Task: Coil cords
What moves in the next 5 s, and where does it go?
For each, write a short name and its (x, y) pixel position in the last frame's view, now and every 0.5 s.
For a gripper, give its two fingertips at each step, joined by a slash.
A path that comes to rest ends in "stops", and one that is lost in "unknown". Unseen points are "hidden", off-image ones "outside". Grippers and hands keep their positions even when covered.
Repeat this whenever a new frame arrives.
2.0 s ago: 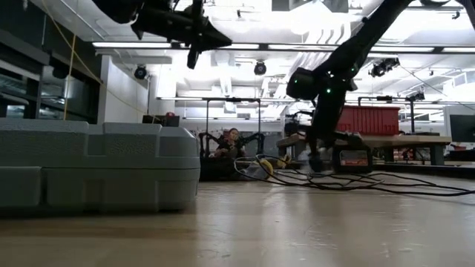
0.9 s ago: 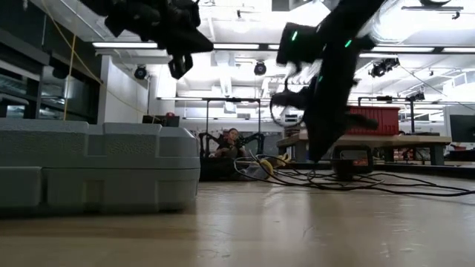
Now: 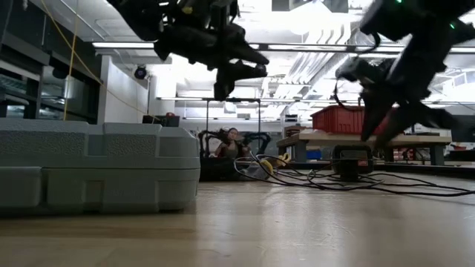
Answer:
black cord spool: (349, 170) (349, 170) (343, 167) (315, 91) hidden hidden hidden hidden hidden hidden hidden
long black cord: (343, 182) (343, 182) (343, 182) (340, 179) (335, 172) (329, 165) (328, 163) (327, 159) (318, 159) (312, 158) (311, 158)
robot's left gripper: (268, 74)/(269, 64) (262, 86)/(267, 68) (265, 99)/(270, 82) (277, 14)/outside outside outside outside outside outside outside outside
robot's right gripper: (361, 139)/(372, 145) (345, 149)/(363, 167) (350, 154)/(354, 158) (307, 60)/(307, 60) outside outside outside outside outside outside outside

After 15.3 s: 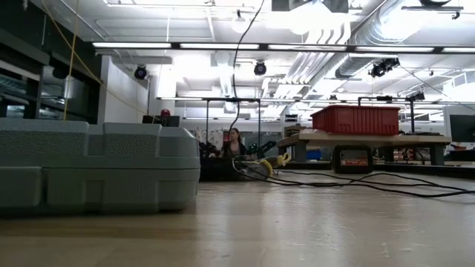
long black cord: (327, 159) (327, 159) (326, 159) (325, 159) (327, 158) (328, 158) (329, 158) (330, 158) (339, 156) (349, 156) (348, 156)

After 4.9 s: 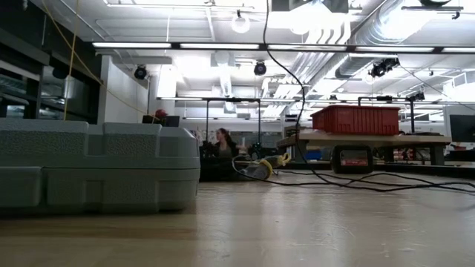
long black cord: (348, 156) (348, 156) (347, 156) (347, 155) (316, 157) (308, 157) (307, 157) (308, 157) (309, 157) (314, 154) (313, 152)

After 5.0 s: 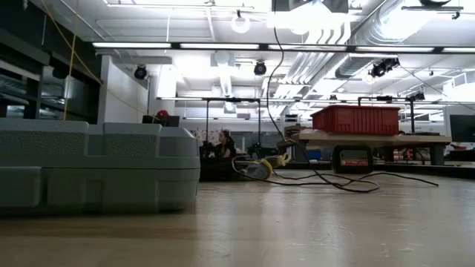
long black cord: (313, 152) (305, 152) (300, 152) (297, 152) (289, 148) (287, 149) (287, 149) (290, 149) (309, 140) (317, 134) (327, 134)

